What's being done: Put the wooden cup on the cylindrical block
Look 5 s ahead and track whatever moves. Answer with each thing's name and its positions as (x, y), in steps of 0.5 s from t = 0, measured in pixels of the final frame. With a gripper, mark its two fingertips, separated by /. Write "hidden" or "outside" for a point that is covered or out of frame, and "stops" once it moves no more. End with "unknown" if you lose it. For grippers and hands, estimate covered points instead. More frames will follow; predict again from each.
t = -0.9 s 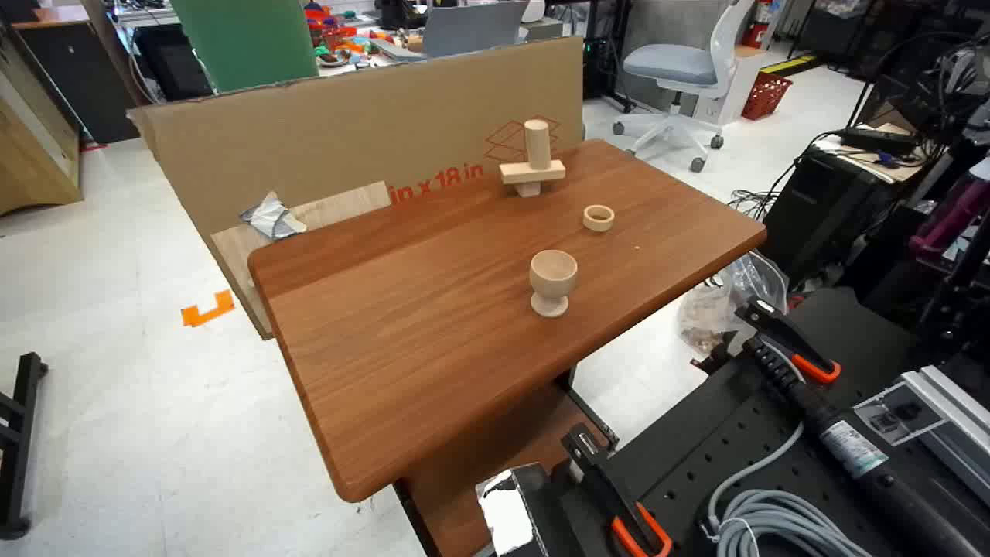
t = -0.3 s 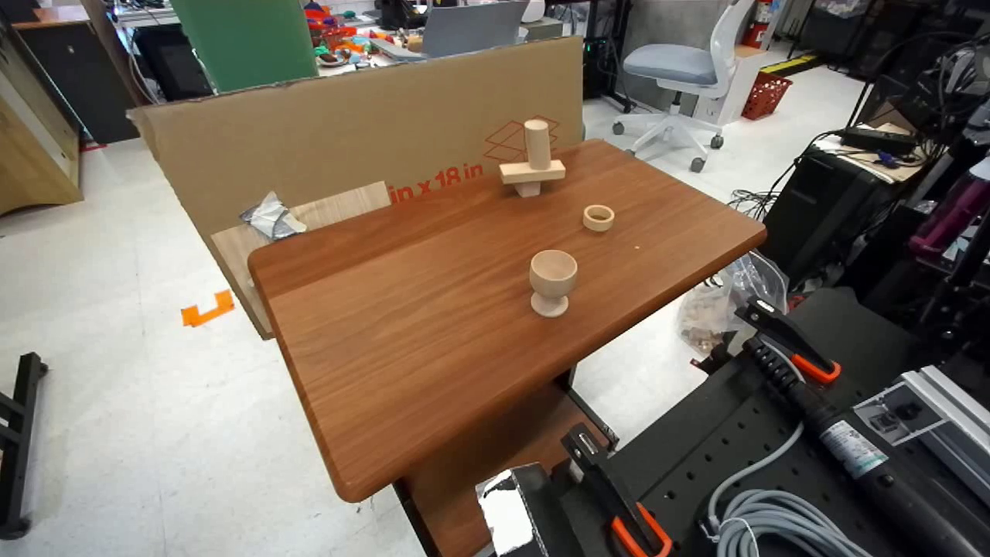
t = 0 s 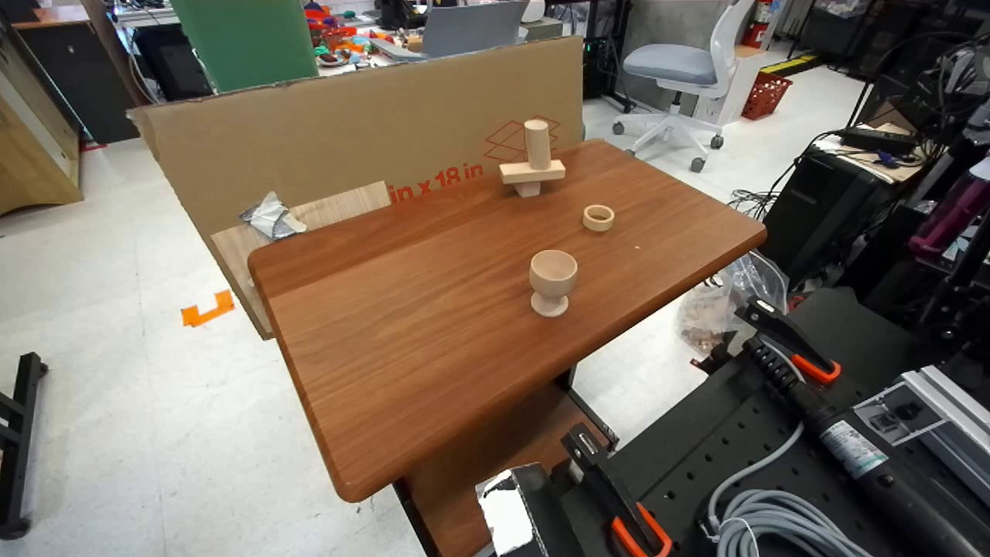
wooden cup: (552, 282) (552, 282) (552, 282) (552, 282) (552, 282) (552, 282) (554, 278) (542, 244) (549, 192) (556, 139) (556, 121)
gripper: outside (719, 108)/(614, 169) (643, 221)/(568, 274) (632, 242)/(565, 292) (628, 253)/(566, 301) (598, 258)/(539, 308) (575, 269)/(542, 298) (566, 240)/(530, 265) (560, 167)/(516, 181) (578, 118)/(532, 126) (590, 131)/(545, 140)

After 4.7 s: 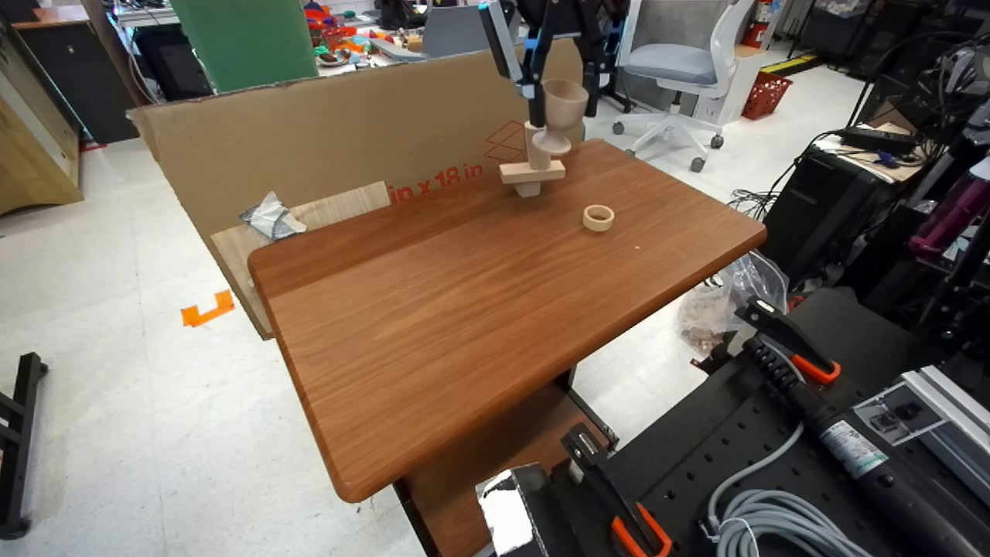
wooden cup: (560, 115) (553, 127) (546, 139) (541, 129) (543, 79) (557, 47) (557, 51) (548, 73) (541, 86) (537, 91) (535, 97)
gripper: (589, 118)/(543, 126) (588, 141)/(544, 151) (574, 145)/(532, 155) (564, 134)/(522, 144) (574, 75)/(528, 83) (588, 46)/(543, 51) (585, 57)/(541, 61) (573, 77)/(532, 82) (566, 88)/(526, 93) (561, 94)/(522, 99) (560, 101)/(521, 107)

